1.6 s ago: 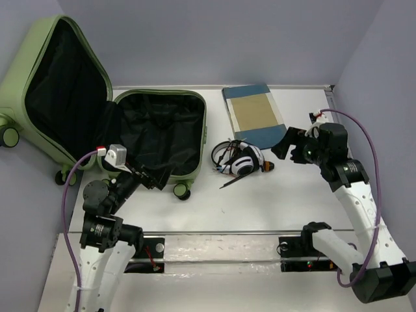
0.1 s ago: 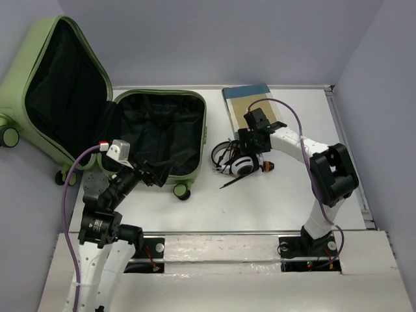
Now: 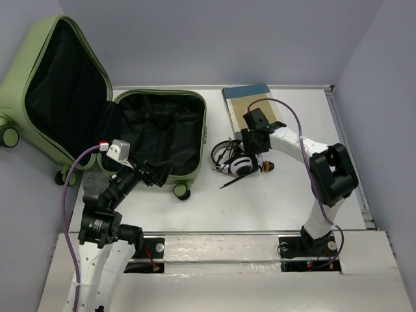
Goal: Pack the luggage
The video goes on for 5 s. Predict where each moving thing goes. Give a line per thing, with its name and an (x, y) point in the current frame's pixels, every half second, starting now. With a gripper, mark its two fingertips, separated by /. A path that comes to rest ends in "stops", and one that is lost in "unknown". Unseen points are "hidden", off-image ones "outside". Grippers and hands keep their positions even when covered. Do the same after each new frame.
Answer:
white and black headphones: (237, 158) (210, 143) (182, 127) (151, 140) (147, 147) stops
small orange and black brush: (268, 166) (268, 166) (268, 166) hidden (268, 166) hidden (268, 166) (268, 166) hidden hidden (155, 127)
robot's left gripper: (156, 151)/(174, 159) (156, 151)/(174, 159) (151, 151)/(169, 156) (145, 151)/(164, 154) stops
robot's right gripper: (247, 154)/(256, 152) (248, 146)/(257, 145) (218, 116)/(227, 115) (163, 127)/(181, 124) (258, 143)/(277, 145) (264, 167)/(281, 169) (263, 163)/(274, 165) (266, 162)/(274, 163) (225, 128)/(231, 128) (211, 141)/(221, 140) (231, 172)/(239, 169)

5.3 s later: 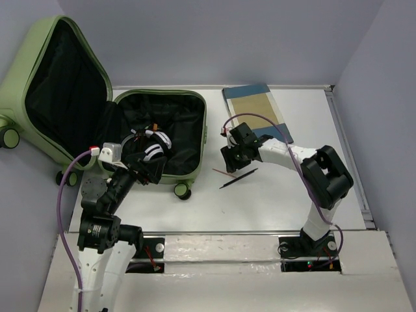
thin pink pencil: (225, 173) (225, 171) (228, 165) (225, 142) hidden hidden hidden hidden hidden hidden hidden
robot's right gripper: (227, 172)/(234, 168) (226, 173)/(230, 171) (228, 164)/(228, 164) (224, 142)/(224, 142) (198, 138)/(212, 135) (249, 173)/(253, 174) (242, 179)/(252, 179) (239, 179)/(248, 179) stops

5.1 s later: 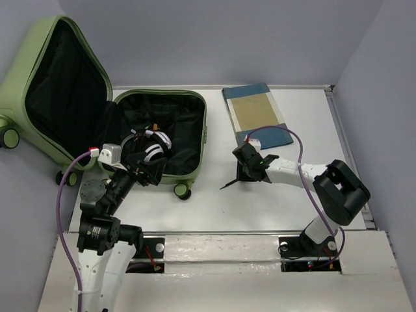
thin black pencil: (239, 179) (247, 184) (251, 185) (235, 163) hidden hidden hidden hidden hidden hidden hidden
thin black pencil: (239, 177) (237, 172) (230, 166) (230, 166) (230, 166) (230, 166) (231, 167) (237, 174) hidden hidden hidden
robot's right gripper: (240, 176)/(246, 176) (244, 178)/(250, 178) (251, 181)/(251, 181) (233, 154)/(233, 154) (194, 127)/(207, 127) (236, 150)/(249, 151) (234, 160)/(242, 160) (238, 164)/(238, 164) (199, 117)/(201, 117) (247, 126)/(255, 128) (248, 141)/(255, 141)

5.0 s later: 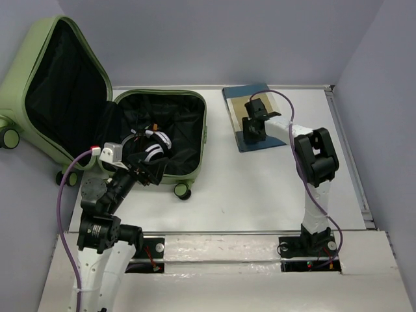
blue and tan folded towel: (256, 117) (257, 142) (257, 154) (255, 149) (260, 145) (267, 148) (272, 149) (273, 148) (276, 151) (278, 156) (273, 132)
robot's left gripper: (148, 152)/(167, 157) (152, 151)/(170, 155) (155, 147)/(172, 151) (157, 145)/(173, 151) (167, 143)/(181, 150) (239, 122)/(261, 127) (236, 111)/(255, 115) (243, 122)/(259, 125) (247, 126)/(256, 127) (254, 140)/(254, 140) (257, 104)/(257, 104)
robot's right gripper: (248, 141)/(255, 141) (250, 164)/(250, 164) (265, 164)/(284, 172) (274, 173)/(289, 184) (297, 164)/(297, 164) (313, 161)/(313, 161) (304, 161)/(304, 161) (300, 158)/(300, 158) (299, 157)/(299, 157) (299, 157)/(299, 157) (297, 149)/(297, 149)

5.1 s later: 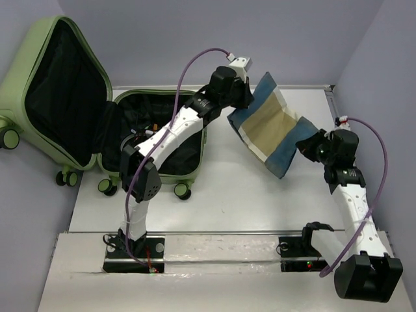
green hard-shell suitcase: (101, 109) (101, 109) (101, 109) (101, 109) (101, 109) (113, 111) (143, 116) (184, 130) (192, 133) stops
blue and tan folded towel: (272, 126) (204, 116) (153, 132) (148, 133) (148, 133) (150, 131) (156, 128) hidden hidden hidden hidden
robot's left gripper: (252, 98)/(252, 98) (170, 85)/(170, 85) (107, 113)/(130, 104) (53, 169)/(73, 146) (42, 161)/(60, 140) (50, 135)/(50, 134) (123, 137)/(124, 136) (211, 151)/(234, 158) (181, 78)/(210, 73) (149, 53)/(168, 46) (158, 60)/(174, 57)
robot's right gripper: (296, 142)/(296, 142) (225, 117)/(225, 117) (174, 130)/(189, 130) (177, 109)/(194, 105) (200, 149)/(214, 140) (197, 156)/(210, 151) (207, 146)/(208, 146) (242, 150)/(245, 150) (260, 147)/(264, 147) (235, 177)/(246, 170) (230, 175)/(249, 167)

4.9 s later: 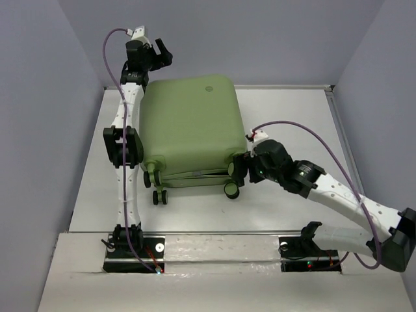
green hard-shell suitcase: (192, 133) (193, 133) (200, 135) (186, 121) (183, 118) (183, 118) (186, 118) (224, 128) (232, 130) stops
robot's left gripper: (155, 60)/(171, 55) (172, 64)/(186, 66) (176, 83)/(189, 85) (182, 116)/(199, 119) (166, 102)/(187, 101) (141, 109)/(163, 104) (140, 112)/(162, 107) (137, 120)/(159, 114) (142, 113)/(160, 103) (160, 114)/(175, 105) (162, 139)/(175, 126)
robot's right gripper: (233, 175)/(253, 167) (233, 158)/(245, 155) (257, 153)/(268, 151) (233, 115)/(248, 115) (241, 115)/(259, 111) (177, 170)/(192, 155) (188, 169)/(198, 161) (250, 178)/(271, 172) (278, 149)/(288, 150) (293, 142)/(293, 142) (278, 129)/(278, 129)

